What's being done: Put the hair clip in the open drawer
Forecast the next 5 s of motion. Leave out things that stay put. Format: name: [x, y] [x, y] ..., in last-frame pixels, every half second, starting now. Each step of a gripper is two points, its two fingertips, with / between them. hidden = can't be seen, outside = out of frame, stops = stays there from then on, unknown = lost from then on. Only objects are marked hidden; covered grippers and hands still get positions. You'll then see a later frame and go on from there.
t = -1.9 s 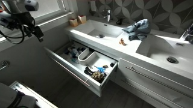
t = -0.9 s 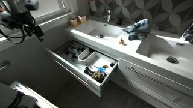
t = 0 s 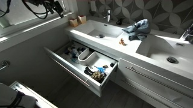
gripper: [62, 17]/[54, 14] [68, 11]/[59, 7] [68, 11]/[59, 7] [75, 14]/[70, 8] [98, 25]/[95, 19] [112, 33]/[110, 27] [119, 36]/[116, 31] [120, 36]/[115, 32] [123, 35]/[117, 32] [124, 37]/[119, 35] [125, 39]/[122, 37]

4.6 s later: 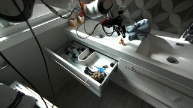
brown hair clip: [122, 42] [122, 42] [122, 42] [122, 42] [121, 42] [113, 42] [105, 41] [99, 41] [95, 44] [92, 49] [91, 52]
gripper: [125, 37]/[120, 35] [125, 39]/[122, 38] [125, 39]/[122, 39] [124, 39]/[123, 39] [123, 39]/[123, 39] [118, 39]/[118, 39] [104, 37]/[104, 37] [98, 37]/[98, 37] [96, 40]/[95, 40] [93, 46]/[93, 46] [91, 50]/[91, 50]

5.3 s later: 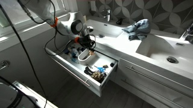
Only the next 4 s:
brown hair clip: [91, 52] [92, 54] [93, 56] [94, 57] [95, 57] stops
gripper: [91, 50]/[91, 50] [91, 52]/[91, 52] [93, 54]/[93, 54] [94, 54]/[94, 54] [95, 55]/[95, 55] [97, 54]/[94, 54] [94, 54]/[87, 56] [89, 52]/[81, 53] [85, 47]/[76, 44]

